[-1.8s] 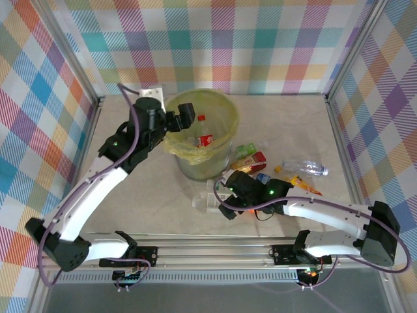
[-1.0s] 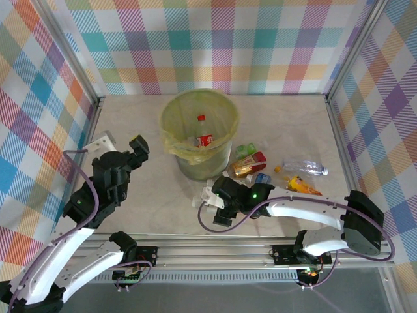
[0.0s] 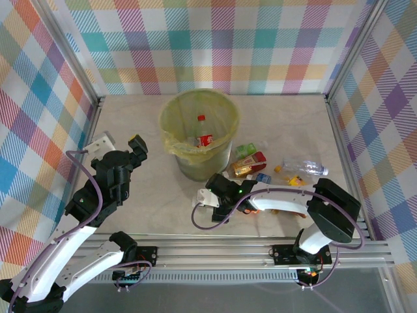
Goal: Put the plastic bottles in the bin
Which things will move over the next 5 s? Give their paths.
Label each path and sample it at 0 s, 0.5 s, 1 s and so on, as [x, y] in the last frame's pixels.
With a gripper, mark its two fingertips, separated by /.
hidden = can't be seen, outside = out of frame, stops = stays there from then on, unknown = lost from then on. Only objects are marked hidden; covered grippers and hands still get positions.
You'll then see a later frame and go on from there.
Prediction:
clear plastic bottle: [212, 203] [211, 203] [209, 203] [208, 202] [207, 202] [204, 201] [213, 192] [220, 184] [228, 171] [235, 141] [218, 105]
clear bottle with orange label: [257, 208] [257, 208] [257, 208] [257, 208] [257, 208] [256, 209] [254, 212] [248, 214] [243, 215] stops
brown bottle: [287, 207] [287, 207] [287, 207] [286, 207] [286, 209] [285, 213] [281, 218] stops
robot's left gripper: [108, 150]/[133, 137] [108, 150]/[134, 137] [108, 151]/[133, 137] [108, 151]/[133, 137] [107, 151]/[132, 137] [107, 151]/[132, 137] [107, 151]/[132, 137] [111, 150]/[137, 138] [122, 153]/[148, 145] [124, 155]/[150, 149] [133, 158]/[158, 154]
robot's right gripper: [215, 215]/[217, 191] [211, 214]/[213, 191] [208, 214]/[209, 192] [208, 216]/[208, 193] [206, 214]/[206, 193] [206, 212]/[207, 190] [213, 205]/[219, 182] [219, 193]/[228, 172] [227, 182]/[240, 163] [229, 152]/[248, 136] [206, 111]/[226, 97]

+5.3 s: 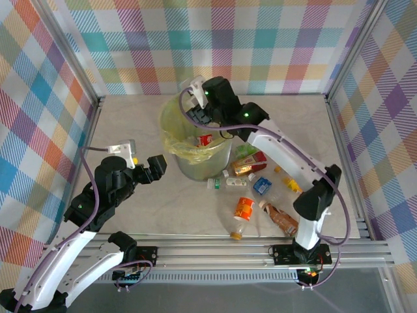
clear plastic bottle: [199, 99] [206, 124] [211, 134] stops
clear bottle with orange label: [242, 215] [246, 217] [247, 217] [246, 216] [245, 216] [245, 216] [245, 216] [245, 216] [242, 213] [238, 205] [228, 175]
robot's left gripper: [137, 159]/[161, 156] [140, 159]/[164, 157] [143, 160]/[167, 157] [156, 160]/[179, 161] [201, 170]/[225, 183] [224, 190]/[244, 208] [229, 196]/[248, 214] [236, 200]/[254, 218] [236, 204]/[248, 215] [238, 196]/[248, 206] [229, 164]/[241, 175]
robot's right gripper: [193, 110]/[210, 95] [196, 122]/[214, 106] [195, 124]/[214, 107] [212, 100]/[238, 90] [276, 125]/[302, 132] [286, 138]/[310, 148] [286, 138]/[309, 149] [285, 139]/[309, 150] [285, 140]/[308, 150] [283, 140]/[306, 150] [282, 142]/[305, 152]

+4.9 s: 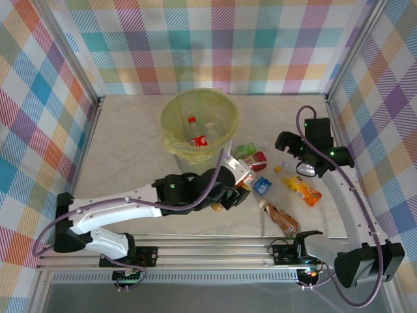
clear bottle with orange label: [233, 188] [207, 122] [205, 103] [207, 128] [203, 129] [198, 135] [195, 137] stops
robot's left gripper: [233, 175]/[245, 186] [203, 107]/[217, 115] [202, 92]/[214, 101] [199, 110]/[211, 120] [198, 109]/[212, 121] [183, 97]/[206, 113] [207, 145]/[226, 166] [211, 160]/[229, 182] [225, 176]/[240, 199] [252, 199]/[262, 223] [255, 199]/[266, 220]
robot's right gripper: [282, 141]/[306, 151] [279, 146]/[302, 156] [278, 161]/[300, 171] [278, 169]/[300, 180] [276, 173]/[299, 183] [271, 192]/[296, 199] [272, 192]/[297, 200] [280, 202]/[304, 214] [283, 201]/[304, 218] [275, 204]/[294, 221] [267, 205]/[286, 221]

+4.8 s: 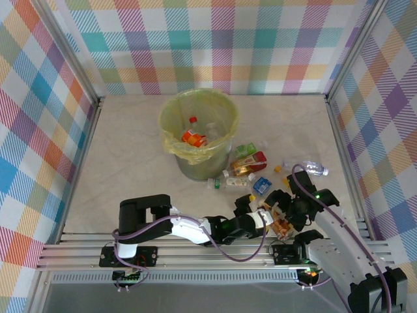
brown bottle: [278, 220] [276, 218] [276, 220] [272, 219] [267, 212] [265, 188] [252, 142] [227, 103] [209, 100] [209, 114] [209, 125]
robot's left gripper: [254, 199]/[265, 221] [254, 198]/[266, 218] [253, 198]/[266, 217] [249, 196]/[263, 215] [239, 184]/[257, 202] [208, 163]/[235, 174] [167, 161]/[195, 166] [119, 170]/[148, 162] [112, 171]/[141, 162] stops
robot's right gripper: [269, 204]/[288, 221] [266, 207]/[285, 223] [265, 210]/[283, 223] [267, 212]/[278, 219] [262, 205]/[271, 211] [260, 184]/[268, 188] [253, 131]/[261, 133] [220, 90]/[228, 91] [200, 99]/[208, 97] [203, 109]/[211, 105] [198, 117]/[213, 108]

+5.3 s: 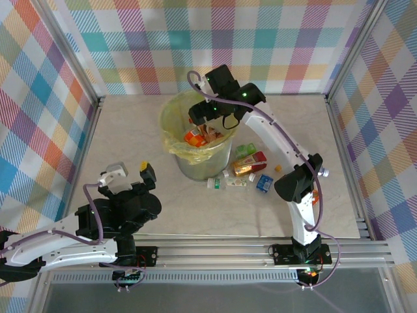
clear bottle with green neck band: [228, 183] [228, 183] [228, 183] [228, 183] [228, 183] [228, 183] [228, 183] [229, 184] [232, 189] stops
robot's left gripper: [113, 170]/[143, 162] [143, 162]/[173, 164] [201, 157]/[223, 174] [231, 167]/[246, 187] [231, 171]/[244, 191] [230, 172]/[242, 192] [229, 173]/[240, 193] [228, 178]/[240, 198] [231, 184]/[241, 200] stops
robot's right gripper: [195, 116]/[214, 106] [217, 111]/[243, 105] [284, 138]/[309, 149] [299, 157]/[321, 172] [300, 156]/[322, 172] [301, 157]/[322, 173] [300, 159]/[322, 174] [300, 159]/[321, 175] [299, 161]/[320, 177] [296, 162]/[317, 177] [296, 162]/[317, 177]

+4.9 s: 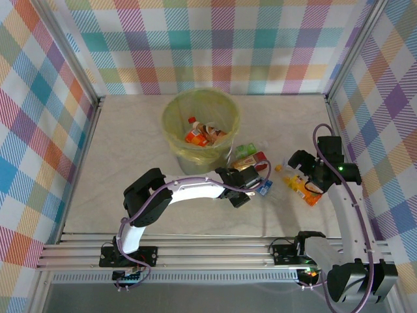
clear bottle with green neck band: [233, 190] [238, 192] [247, 180] [245, 132] [210, 99] [201, 109] [193, 117] [187, 121] stops
robot's left gripper: [232, 185]/[240, 198] [232, 186]/[240, 200] [243, 171]/[254, 186] [241, 120]/[256, 134] [203, 91]/[220, 99] [191, 103]/[205, 110] [189, 108]/[206, 118] [181, 99]/[204, 111] [165, 112]/[191, 121] [156, 122]/[183, 127] [156, 123]/[182, 127]
robot's right gripper: [296, 162]/[317, 177] [296, 162]/[317, 177] [297, 162]/[318, 178] [299, 160]/[320, 176] [290, 159]/[310, 174] [275, 170]/[296, 180] [258, 181]/[280, 186] [256, 181]/[278, 185] [256, 179]/[278, 181] [254, 181]/[277, 182] [252, 186]/[274, 187]

